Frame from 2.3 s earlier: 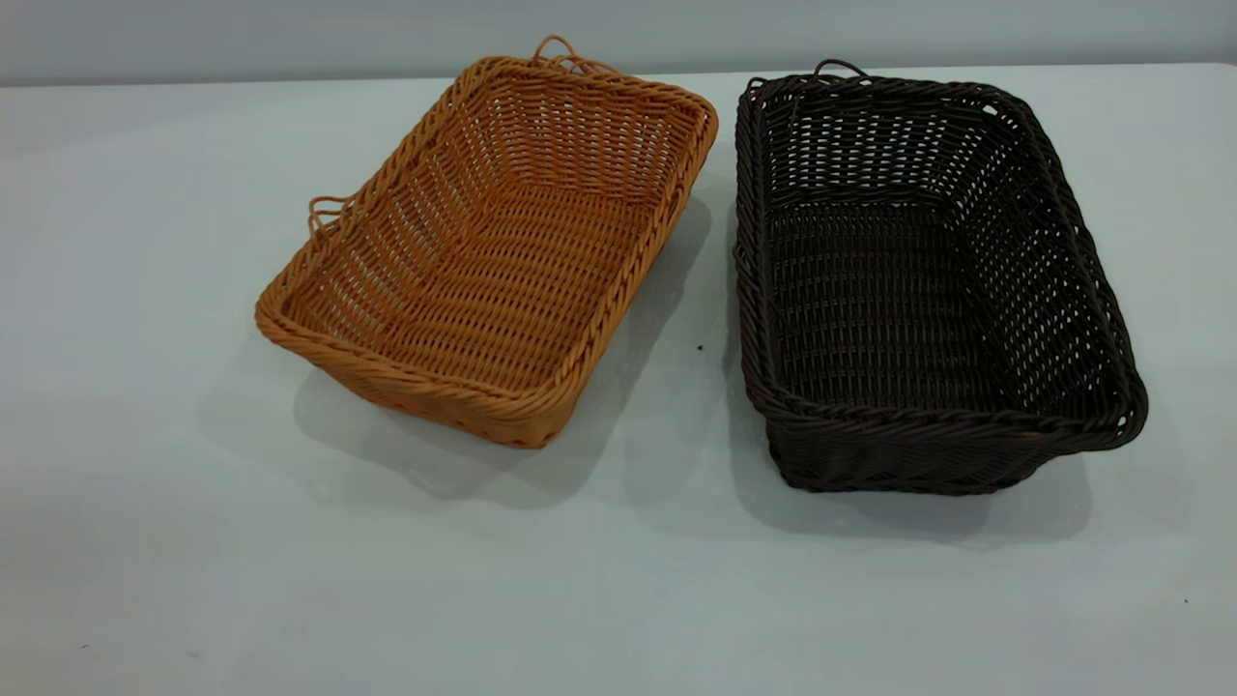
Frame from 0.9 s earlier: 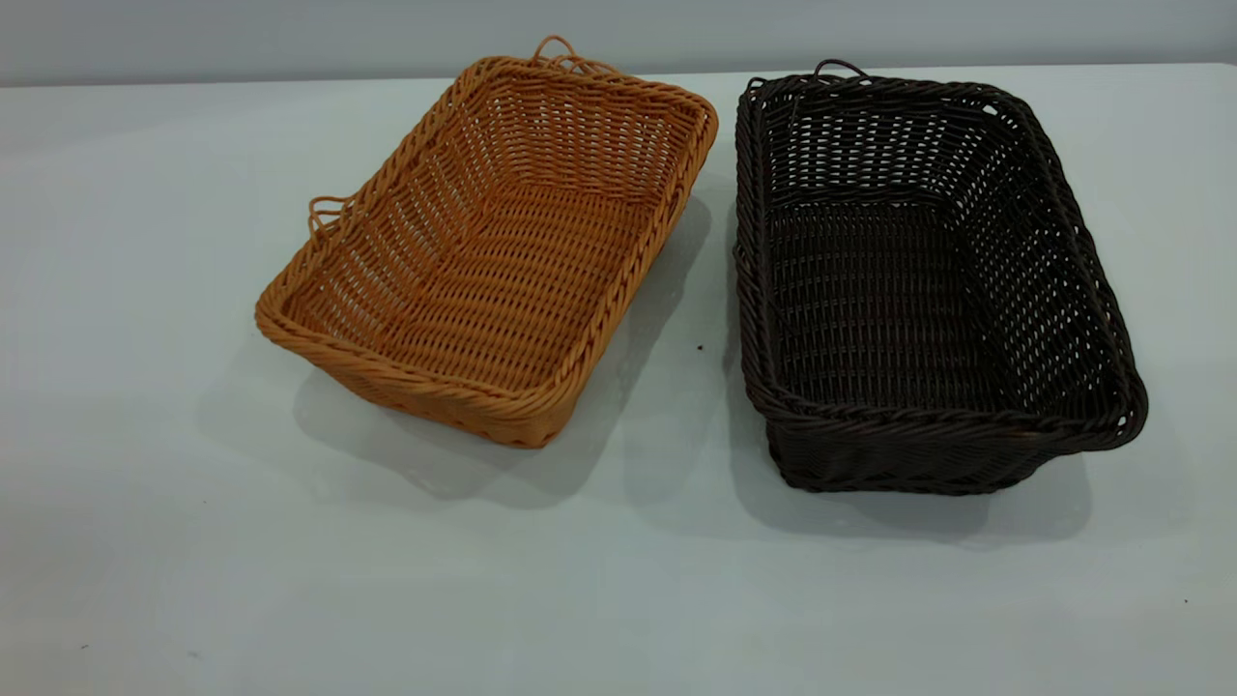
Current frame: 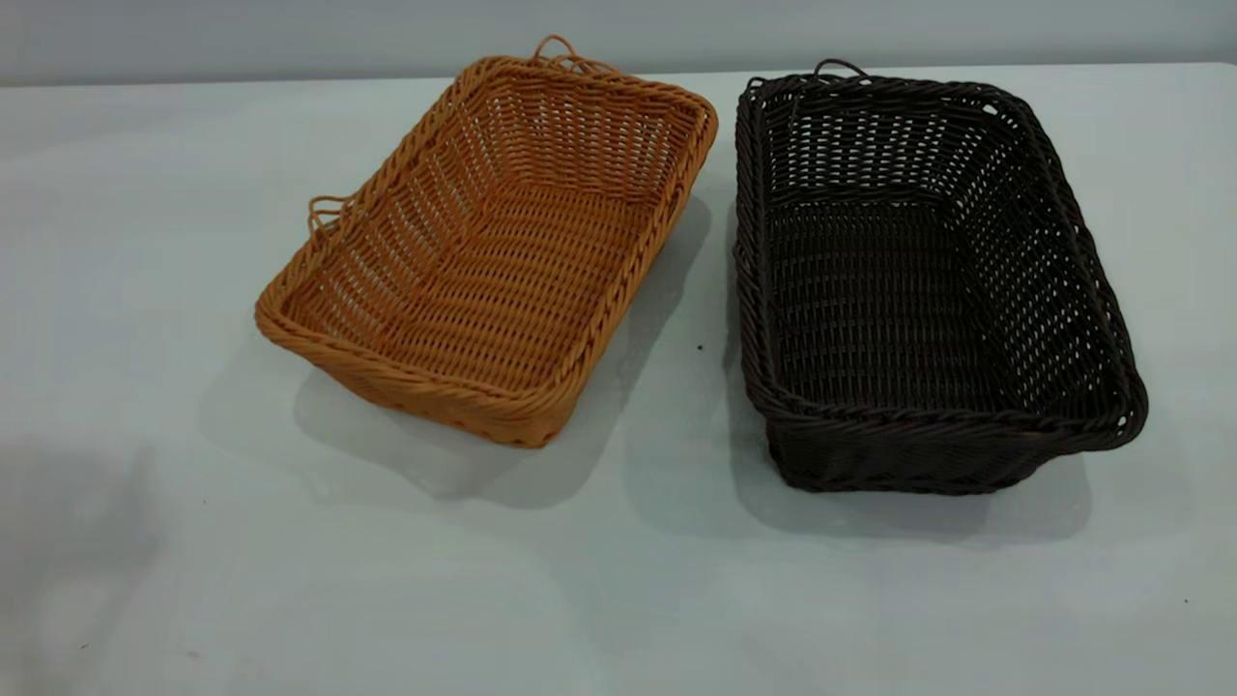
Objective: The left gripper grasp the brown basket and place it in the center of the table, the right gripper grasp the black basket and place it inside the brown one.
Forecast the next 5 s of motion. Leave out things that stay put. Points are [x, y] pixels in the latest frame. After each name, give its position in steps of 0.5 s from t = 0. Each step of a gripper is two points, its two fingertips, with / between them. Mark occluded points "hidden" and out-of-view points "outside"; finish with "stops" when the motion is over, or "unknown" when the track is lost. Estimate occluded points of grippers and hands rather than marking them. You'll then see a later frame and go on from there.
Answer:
brown wicker basket: [495, 251] [495, 251] [495, 251] [493, 247] [474, 209] [438, 111] [423, 99] [466, 173] [549, 270] [626, 322] [632, 312]
black wicker basket: [922, 282] [922, 282] [922, 282] [922, 282] [922, 282] [922, 282] [872, 271] [974, 165] [1115, 51] [1111, 41] [1086, 37]
robot's left gripper: outside outside [288, 115]/[358, 129] [373, 203]/[430, 217] [403, 191]/[412, 193] outside outside [347, 16]/[355, 21] [575, 154]/[576, 162] [660, 203]/[659, 225] [652, 92]/[677, 152]
robot's right gripper: outside outside outside outside [962, 275]/[1054, 373] [887, 376]/[951, 472] [914, 408]/[931, 434] [1200, 226]/[1205, 238] outside outside outside

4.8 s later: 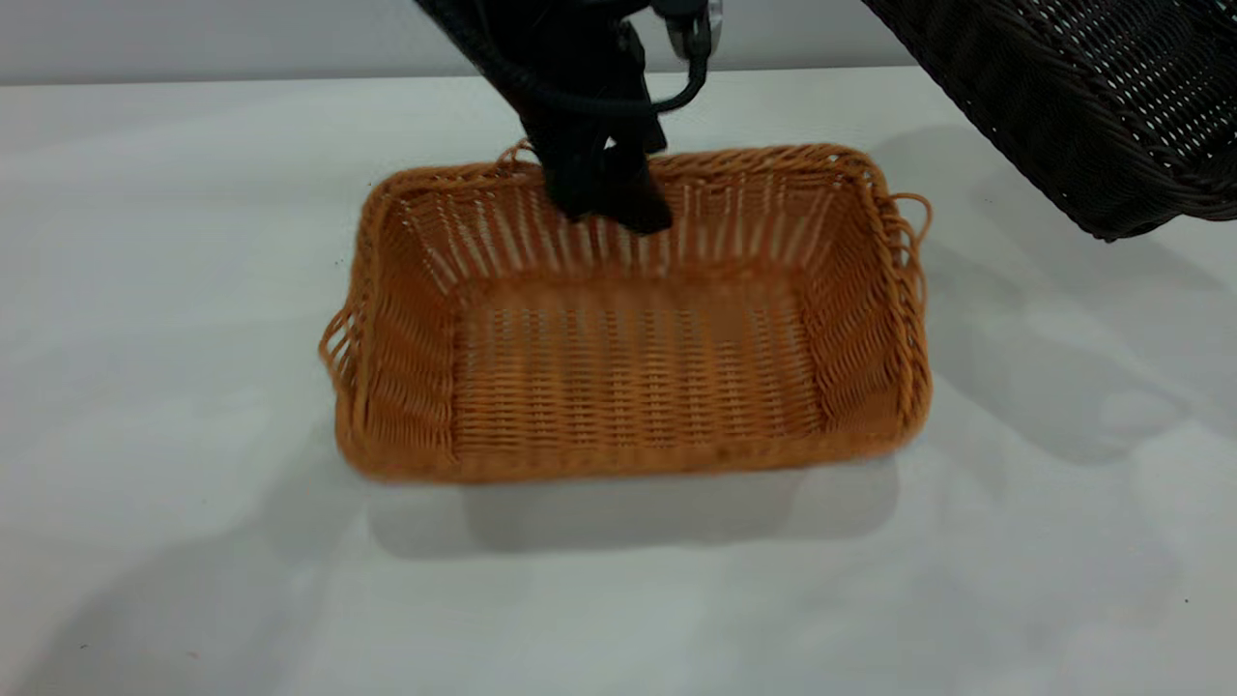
black wicker basket: [1109, 39] [1041, 39] [723, 149] [660, 196] [644, 230] [640, 251] stops
robot's left gripper: [661, 169]/[663, 227] outside outside outside outside outside outside outside outside outside outside
robot's right gripper: outside [1228, 101]/[1235, 113] [964, 142]/[974, 150] [882, 199]/[892, 203] [871, 233]/[884, 238] [841, 205]/[920, 226] outside outside outside outside outside

